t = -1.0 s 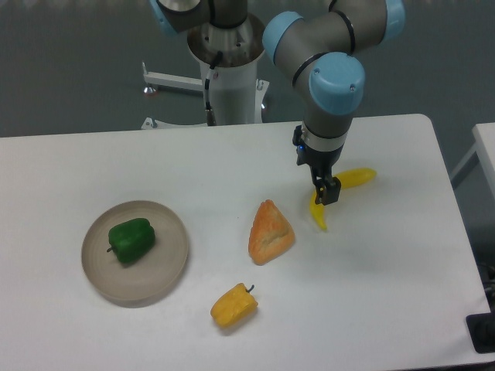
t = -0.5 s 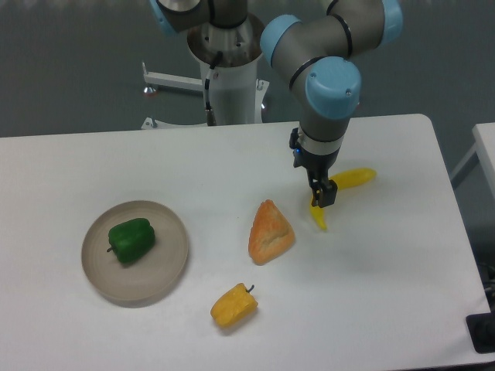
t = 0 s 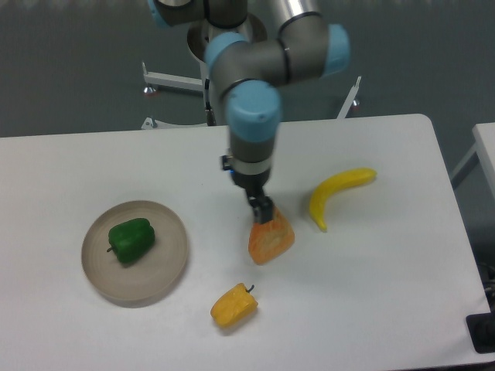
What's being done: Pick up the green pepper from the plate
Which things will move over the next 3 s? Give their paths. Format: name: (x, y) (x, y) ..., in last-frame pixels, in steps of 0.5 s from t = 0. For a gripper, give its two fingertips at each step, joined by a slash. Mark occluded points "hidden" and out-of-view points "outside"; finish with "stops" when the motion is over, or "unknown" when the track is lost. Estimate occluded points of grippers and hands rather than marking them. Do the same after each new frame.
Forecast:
green pepper: (131, 240) (131, 240) (131, 240) (135, 240) (143, 238) (186, 217) (260, 184)
gripper: (260, 219)/(241, 184) (185, 225)/(165, 194) (148, 242)/(128, 213) (142, 255)/(123, 226) (145, 249)/(138, 240) (195, 222)/(186, 214) (277, 185)/(269, 175)

